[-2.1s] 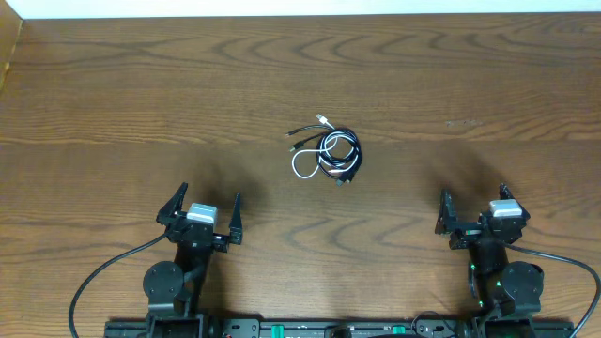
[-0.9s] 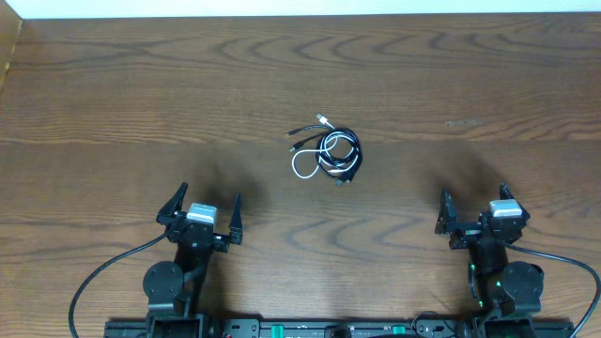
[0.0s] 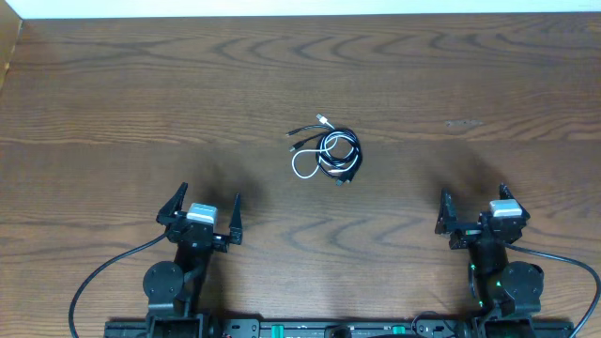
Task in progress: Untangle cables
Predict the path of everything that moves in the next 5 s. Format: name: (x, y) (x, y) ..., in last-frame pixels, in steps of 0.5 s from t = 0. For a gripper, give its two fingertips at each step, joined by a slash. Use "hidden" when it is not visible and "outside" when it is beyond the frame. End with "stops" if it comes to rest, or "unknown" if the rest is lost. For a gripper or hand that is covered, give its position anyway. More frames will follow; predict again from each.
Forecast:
white cable: (327, 152) (327, 152) (327, 152) (327, 152) (327, 152) (328, 153) (331, 155) (335, 157) (341, 173) (347, 193) (348, 202)
long black cable: (336, 151) (336, 151) (336, 151) (336, 151) (336, 151) (338, 152) (341, 153) (344, 154) (349, 169) (353, 189) (356, 197)
short black cable: (336, 153) (336, 153) (336, 153) (336, 153) (336, 153) (338, 154) (341, 155) (344, 156) (349, 171) (353, 190) (356, 198)
robot's left gripper: (189, 185)/(238, 196) (189, 186)/(238, 196) (196, 203)/(241, 208) (198, 191)/(243, 189) (198, 196)/(243, 190) (228, 133)/(272, 136) (293, 128)/(331, 138) (319, 145)/(340, 153) (339, 157)/(341, 157) (342, 190)/(343, 190) (352, 200)/(354, 200)
robot's right gripper: (444, 190)/(497, 187) (445, 190)/(497, 187) (441, 194)/(490, 193) (433, 181)/(480, 179) (425, 178)/(471, 173) (415, 178)/(459, 172) (415, 180)/(458, 175) (415, 181)/(458, 176) (415, 178)/(458, 173) (397, 184)/(424, 183) (372, 200)/(381, 199)

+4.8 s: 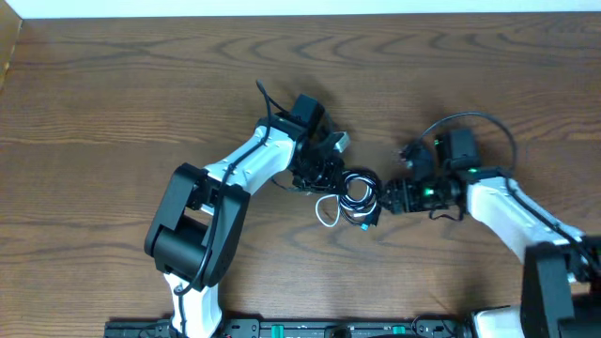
white cable: (347, 196) (348, 208) (347, 208) (344, 208) (333, 199) (328, 194) (338, 202) (341, 204) (335, 201) (342, 189) (346, 183)
long black cable: (354, 192) (359, 203) (360, 203) (358, 206) (345, 197) (338, 193) (347, 203) (349, 205) (346, 203) (348, 184) (350, 182)
short black cable: (354, 193) (359, 204) (360, 204) (358, 206) (344, 197) (336, 192) (345, 200) (347, 202) (344, 200) (341, 184) (342, 183)
robot's left gripper: (345, 192)/(346, 193) (346, 199)/(359, 201) (337, 181)/(359, 188) (349, 195)/(351, 196) (334, 191)/(336, 191) (325, 177)/(326, 177) (340, 189)/(342, 189) (341, 188)/(342, 189) (331, 185)/(333, 186) (316, 188)/(318, 189) (290, 163)/(292, 163)
robot's right gripper: (377, 199)/(400, 197) (377, 199)/(377, 199) (376, 200)/(377, 200) (373, 210)/(381, 209) (383, 214)/(387, 214) (366, 193)/(377, 193) (363, 199)/(367, 199) (367, 206)/(373, 205) (372, 210)/(372, 210) (390, 175)/(390, 175) (438, 179)/(443, 180)

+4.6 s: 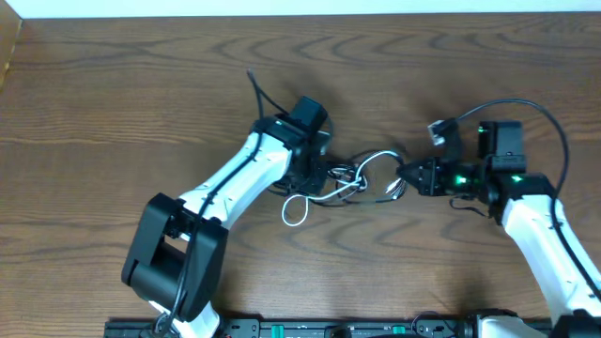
white cable: (345, 186) (346, 182) (348, 178) (359, 171) (349, 177) (307, 177) (321, 181) (327, 183) (327, 183) (335, 188) (343, 194)
long black cable: (348, 179) (350, 183) (351, 186) (360, 182) (361, 186) (362, 182) (373, 183) (377, 184) (377, 185) (380, 190) (384, 197)
short black cable: (341, 180) (343, 184) (344, 187) (353, 183) (354, 186) (332, 180) (344, 177) (348, 176) (348, 177) (357, 181) (362, 190)
robot's left gripper: (310, 189)/(311, 189) (301, 160)/(302, 160) (347, 156)/(348, 157) (371, 157)/(372, 158) (350, 160)/(351, 161) (269, 170)/(271, 170) (269, 156)/(304, 163) (315, 142)/(341, 147) (347, 153)/(366, 159) (360, 164)/(376, 171) (369, 177)/(372, 179)
robot's right gripper: (400, 170)/(400, 170) (436, 178)/(445, 180) (380, 182)/(399, 176) (363, 175)/(381, 167) (387, 183)/(387, 183) (451, 186)/(451, 186) (449, 189)/(449, 189) (433, 189)/(433, 189) stops

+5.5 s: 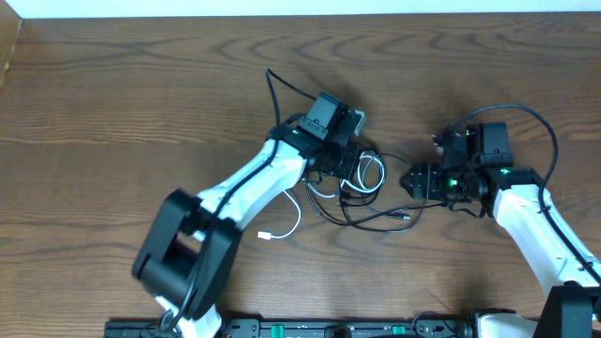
white cable: (331, 189) (344, 196) (352, 192) (350, 189) stops
long black cable: (370, 192) (379, 200) stops
short black cable: (352, 188) (366, 194) (369, 190) stops
robot's left gripper: (356, 164)/(358, 165) (375, 174)/(377, 174) (381, 168)/(382, 169) (372, 173)/(377, 175) (365, 149)/(386, 161) (365, 129)/(384, 139) (374, 142)/(390, 151) (383, 138)/(394, 144) (383, 149)/(392, 154) (389, 145)/(391, 146) (385, 152)/(387, 152)
robot's right gripper: (400, 180)/(426, 182) (393, 171)/(406, 169) (396, 161)/(402, 160) (396, 165)/(396, 165) (396, 169)/(396, 169) (393, 169)/(393, 169) (392, 168)/(392, 168) (392, 170)/(392, 170) stops

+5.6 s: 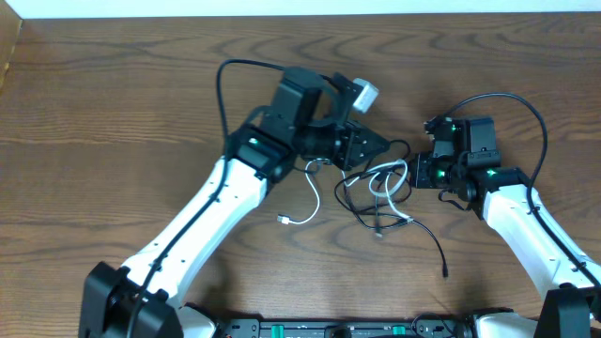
white cable: (353, 186) (336, 184) (323, 181) (323, 177) (330, 175) (337, 173) (365, 174) (366, 166) (349, 165) (341, 169) (340, 168)
long black cable: (385, 198) (371, 198) (360, 197) (359, 194) (363, 195) (367, 195) (377, 189) (375, 183) (371, 187) (369, 192) (366, 191)
short black cable: (375, 188) (360, 187) (348, 186) (347, 182) (352, 181) (358, 180) (371, 182) (369, 178) (360, 179) (356, 184) (354, 183)
robot's left gripper: (387, 144)/(388, 144) (365, 140)/(366, 140) (362, 137)/(363, 137) (354, 130)/(356, 130) (354, 130)/(355, 130) (367, 122)/(368, 122) (276, 131)/(278, 130) (257, 133)/(274, 125) (300, 142)/(325, 145) (325, 157)/(349, 161) (337, 132)/(359, 137)
robot's right gripper: (410, 164)/(410, 164) (379, 173)/(388, 171) (373, 177)/(380, 173) (373, 172)/(384, 170) (372, 161)/(383, 163) (373, 172)/(373, 172) (439, 196)/(439, 196) (407, 169)/(407, 169) (362, 166)/(362, 166) (352, 169)/(352, 169) (350, 174)/(350, 174)

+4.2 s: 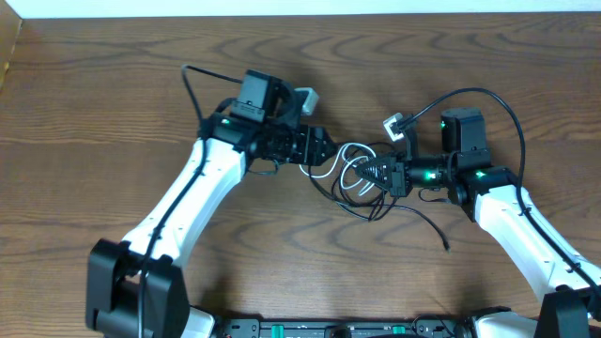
white cable: (344, 167) (339, 170) (341, 167) (339, 168) (339, 168) (339, 168) (340, 169) (340, 169) (329, 163) (333, 165) (298, 162)
long black cable: (371, 190) (368, 193) (365, 190) (364, 190) (364, 190) (364, 190) (364, 190) (364, 190) (355, 176) (351, 173) (336, 171)
short black cable: (358, 182) (355, 185) (353, 182) (352, 182) (352, 182) (352, 182) (352, 182) (352, 182) (347, 169) (349, 167) (340, 169)
robot's left gripper: (314, 147)/(338, 151) (327, 156)/(351, 160) (344, 128)/(362, 132) (331, 123)/(344, 119) (335, 129)/(346, 116) (353, 143)/(364, 126) (359, 134)/(368, 119) (378, 144)/(384, 137) (354, 116)/(355, 115) (367, 137)/(368, 137) (303, 140)/(304, 140)
robot's right gripper: (356, 169)/(356, 169) (351, 170)/(351, 170) (350, 175)/(350, 175) (350, 174)/(350, 174) (350, 174)/(350, 174) (350, 174)/(350, 174) (350, 174)/(350, 174) (350, 175)/(350, 175) (357, 186)/(383, 179) (384, 169)/(414, 170) (388, 176)/(417, 180)

